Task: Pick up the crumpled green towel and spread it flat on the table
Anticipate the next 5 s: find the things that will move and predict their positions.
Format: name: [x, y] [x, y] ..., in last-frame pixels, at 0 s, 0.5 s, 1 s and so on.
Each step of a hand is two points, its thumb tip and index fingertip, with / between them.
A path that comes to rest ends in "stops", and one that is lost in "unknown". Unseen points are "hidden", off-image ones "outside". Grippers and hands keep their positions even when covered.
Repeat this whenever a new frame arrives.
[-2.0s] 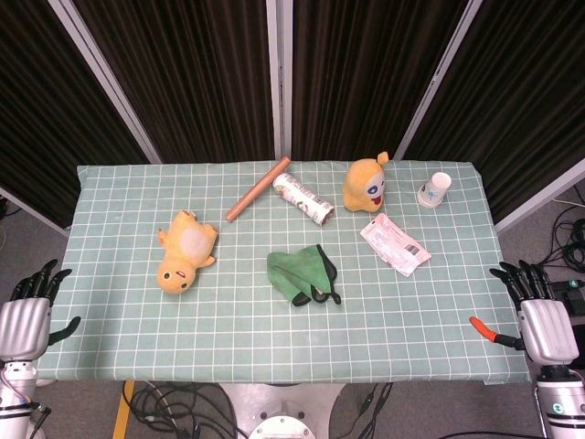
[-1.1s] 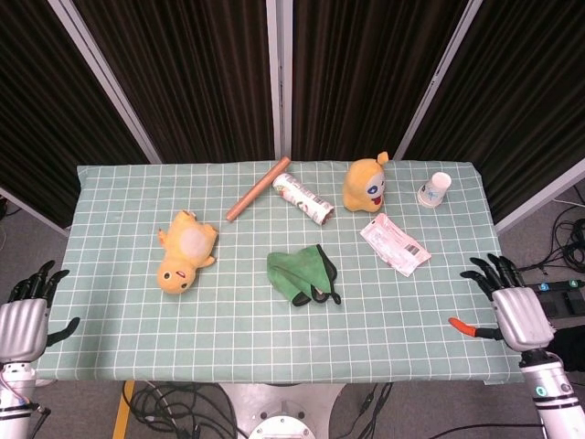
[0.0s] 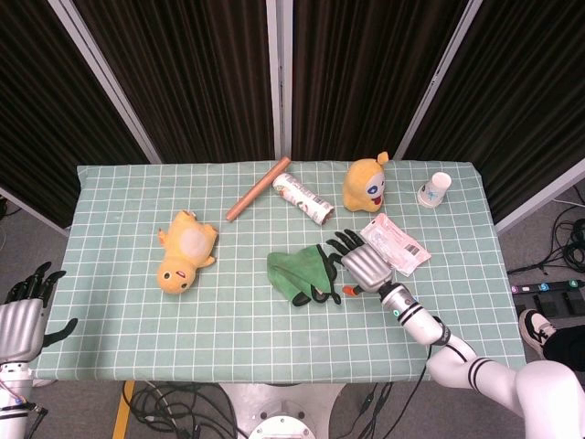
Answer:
green towel: [303, 274] [300, 274] [294, 273] [295, 273] [303, 265] [319, 245] [294, 241] [270, 250] [251, 240] stops
left robot hand: [76, 320]/[64, 273] [76, 321]/[64, 273] [75, 320]/[63, 273] [80, 314]/[69, 266] [119, 300]/[111, 252] [183, 285]/[181, 241] [209, 272]/[206, 238] [226, 261]/[218, 236] [229, 271]/[228, 243] [229, 275]/[228, 252] [222, 274]/[221, 260]
right robot hand: [344, 289]/[330, 261] [326, 292]/[311, 266] [316, 284]/[303, 268] [313, 274]/[300, 263] [315, 255]/[303, 241] [329, 230]/[317, 205] [292, 233]/[280, 205] [253, 229]/[243, 205] [238, 214]/[232, 188] [231, 215]/[229, 190] [249, 228]/[240, 201]

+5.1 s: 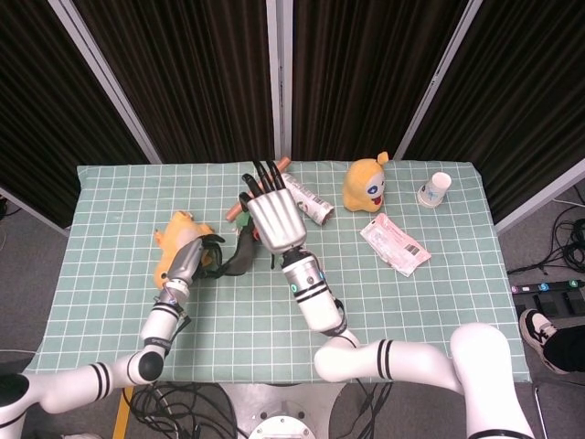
green towel: [249, 244] [259, 239] [265, 227] [266, 219] [264, 241] [278, 268] [288, 285] [294, 300] [302, 306] stops
left robot hand: [220, 273]/[219, 262] [216, 266]/[213, 257] [201, 242]/[197, 233] [193, 218]/[187, 212] [201, 258]/[197, 253] [215, 295]/[211, 288] [224, 317]/[221, 311] [225, 327]/[223, 318] [220, 322]/[223, 302] [208, 304]/[210, 285] [198, 297]/[197, 278]
right robot hand: [253, 231]/[243, 203] [282, 225]/[272, 203] [304, 215]/[295, 195] [310, 204]/[301, 187] [319, 246]/[309, 229] [334, 283]/[321, 268] [347, 306]/[334, 293] [351, 332]/[336, 313] [349, 347]/[338, 301] [355, 301]/[356, 270] [334, 270]/[342, 261]

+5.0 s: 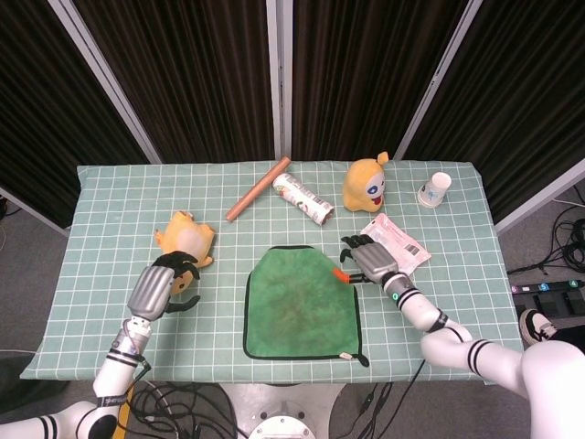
left robot hand: [198, 297]/[197, 278] [199, 296]/[198, 276] [198, 294]/[197, 275] [197, 294]/[196, 275] [197, 295]/[197, 276] [196, 296]/[195, 277] [195, 296]/[194, 277] [194, 295]/[194, 277] [194, 295]/[193, 276] [192, 294]/[191, 275] [184, 291]/[182, 272]
right robot hand: [334, 270]/[342, 261] [319, 274]/[328, 263] [303, 293]/[308, 276] [293, 308]/[297, 285] [295, 312]/[299, 284] [298, 317]/[287, 295] [292, 320]/[281, 298] [293, 317]/[284, 298] [293, 312]/[288, 299] [293, 305]/[291, 295] [338, 271]/[339, 262]

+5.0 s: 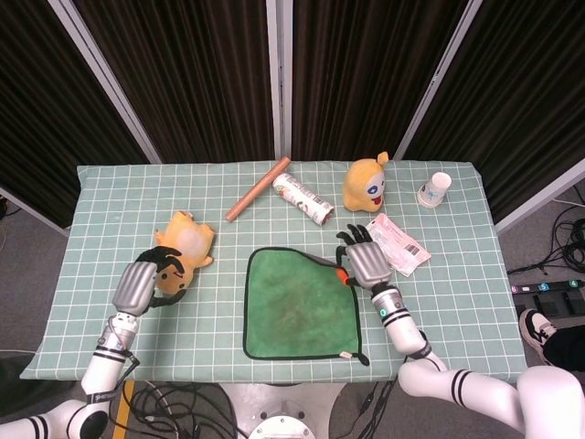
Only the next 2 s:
left robot hand: [184, 291]/[182, 272] [183, 289]/[181, 271] [161, 277]/[158, 257] [121, 277]/[116, 253] [97, 293]/[90, 266]
right robot hand: [338, 271]/[339, 262] [356, 266]/[354, 252] [365, 274]/[368, 224] [422, 276]/[427, 231] [466, 297]/[480, 252]

